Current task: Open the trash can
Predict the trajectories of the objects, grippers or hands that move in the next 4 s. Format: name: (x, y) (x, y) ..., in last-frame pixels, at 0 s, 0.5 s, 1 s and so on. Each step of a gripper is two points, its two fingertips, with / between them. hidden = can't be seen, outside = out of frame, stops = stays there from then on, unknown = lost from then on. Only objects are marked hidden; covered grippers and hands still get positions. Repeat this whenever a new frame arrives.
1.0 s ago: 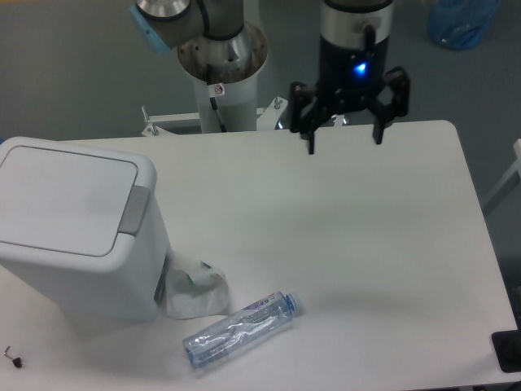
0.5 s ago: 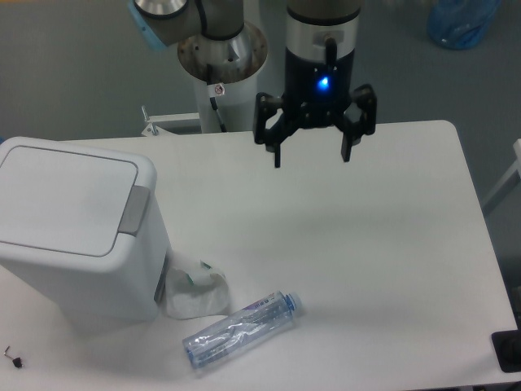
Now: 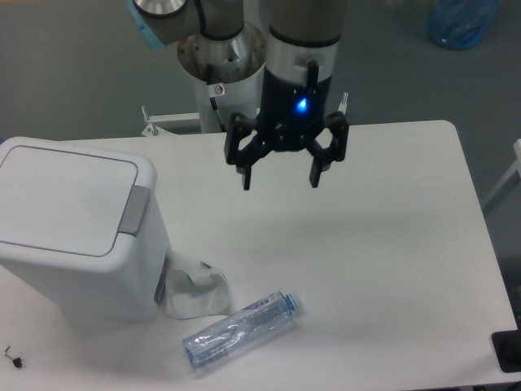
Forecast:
white trash can lid: (63, 200) (63, 200) (63, 200) (63, 200) (63, 200) (63, 200) (39, 183) (10, 165) (10, 169)
gripper: (311, 184)/(248, 186) (263, 203)/(204, 206) (221, 210)/(160, 212) (211, 211)/(150, 212) (205, 211)/(145, 211) (203, 211)/(143, 211) (203, 213)/(143, 213) (204, 214)/(144, 214) (259, 205)/(194, 206)

